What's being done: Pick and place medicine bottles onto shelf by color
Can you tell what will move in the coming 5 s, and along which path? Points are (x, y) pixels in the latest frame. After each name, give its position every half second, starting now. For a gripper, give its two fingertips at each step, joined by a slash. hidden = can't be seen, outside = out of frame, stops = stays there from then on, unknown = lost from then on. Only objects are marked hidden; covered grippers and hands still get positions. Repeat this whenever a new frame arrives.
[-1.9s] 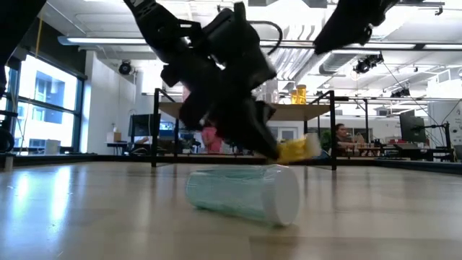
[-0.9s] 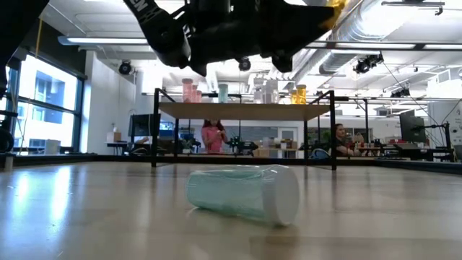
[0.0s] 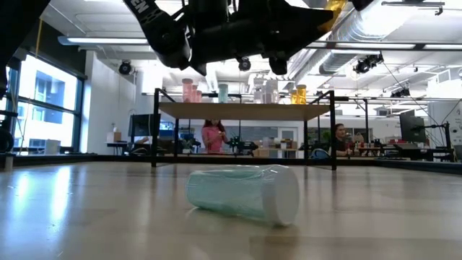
yellow medicine bottle: (332, 10) (331, 10) (331, 10) (331, 10) (329, 14) (320, 16) (317, 32) (313, 65) (309, 84) (308, 92) (308, 92)
robot's left gripper: (329, 25)/(330, 18) (329, 22)/(330, 15) (329, 24)/(330, 15) (329, 34)/(331, 19) (317, 67)/(321, 52) (308, 72)/(312, 60) (275, 41)/(275, 28) (241, 39)/(236, 24) (233, 53)/(229, 37) stops
robot's right gripper: outside outside/(329, 6) outside/(332, 3) outside/(332, 4) (333, 4)/(329, 11) outside (316, 27)/(320, 30) (309, 59)/(313, 62) (305, 69)/(310, 71) (304, 86)/(308, 87) (304, 87)/(309, 88)

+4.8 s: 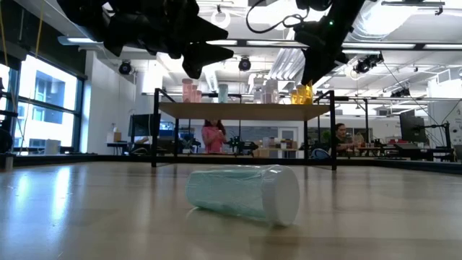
mint green medicine bottle: (243, 194) (243, 194) (243, 194) (243, 194) (243, 194) (243, 194) (243, 194) (243, 194) (243, 194) (243, 194) (254, 181)
robot's left gripper: (233, 54)/(228, 38) (233, 54)/(228, 38) (233, 54)/(228, 38) (233, 54)/(228, 39) (228, 60)/(219, 45) (228, 48)/(218, 37) (238, 52)/(218, 42) (262, 100)/(230, 97) (254, 156)/(209, 166) (251, 190)/(218, 207) (243, 195)/(228, 203)
robot's right gripper: (304, 86)/(308, 87) (304, 87)/(308, 88) (304, 87)/(310, 89) (302, 68)/(308, 72) (313, 54)/(315, 61) (321, 63)/(319, 71) (293, 49)/(296, 55) (293, 50)/(297, 56) stops

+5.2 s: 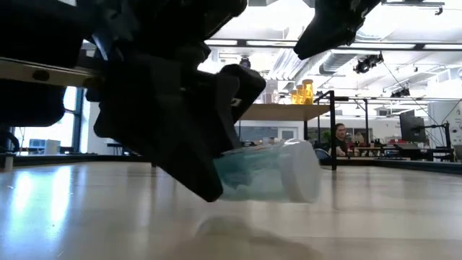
mint green medicine bottle: (261, 173) (246, 106) (212, 44) (207, 35) (209, 38) (210, 41) (210, 40) (211, 38) (215, 32) (219, 25) (223, 27)
robot's left gripper: (255, 185)/(241, 192) (250, 144)/(240, 142) (213, 64)/(205, 58) (208, 47)/(204, 41) (212, 56)/(209, 51) (212, 57)/(210, 52) (212, 55)/(209, 50) (212, 56)/(209, 50) (212, 58)/(209, 50) (215, 72)/(209, 58) (213, 91)/(209, 75)
robot's right gripper: (295, 53)/(299, 58) (290, 44)/(293, 52) outside/(267, 8) outside outside (217, 13)/(215, 25) (214, 26)/(213, 36) (214, 26)/(213, 32) (214, 27)/(213, 33) (216, 26)/(216, 32) (223, 6)/(225, 11)

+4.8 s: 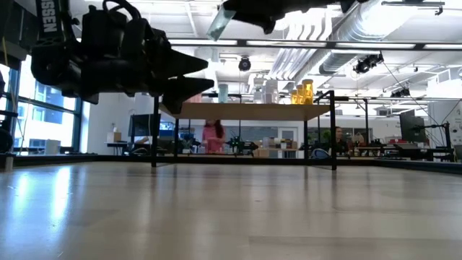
mint green medicine bottle: (221, 21) (227, 37) (228, 60) (224, 84) (224, 90) stops
robot's left gripper: (214, 82)/(210, 67) (212, 94)/(206, 80) (212, 95)/(206, 81) (212, 97)/(206, 83) (212, 98)/(206, 84) (212, 98)/(206, 84) (212, 97)/(206, 83) (203, 46)/(194, 24) (168, 14)/outside (144, 28)/(127, 8) (125, 55)/(110, 42)
robot's right gripper: (224, 9)/(224, 15) (232, 20)/(234, 25) (226, 55)/(229, 58) (220, 77)/(223, 80) (220, 81)/(223, 84) (220, 81)/(225, 84) (220, 66)/(225, 70) (239, 32)/(239, 41) (290, 20)/(286, 31) (351, 19)/(341, 31) (373, 44)/(362, 55)

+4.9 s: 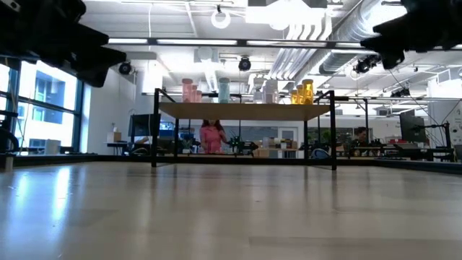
robot's left gripper: (128, 56)/(113, 42) (115, 62)/(107, 54) (107, 58)/(106, 58) (104, 35)/(104, 35) (111, 45)/(111, 45) stops
robot's right gripper: (370, 31)/(359, 43) (379, 59)/(368, 70) (376, 78)/(366, 87) (369, 81)/(362, 89) (358, 87)/(360, 96) stops

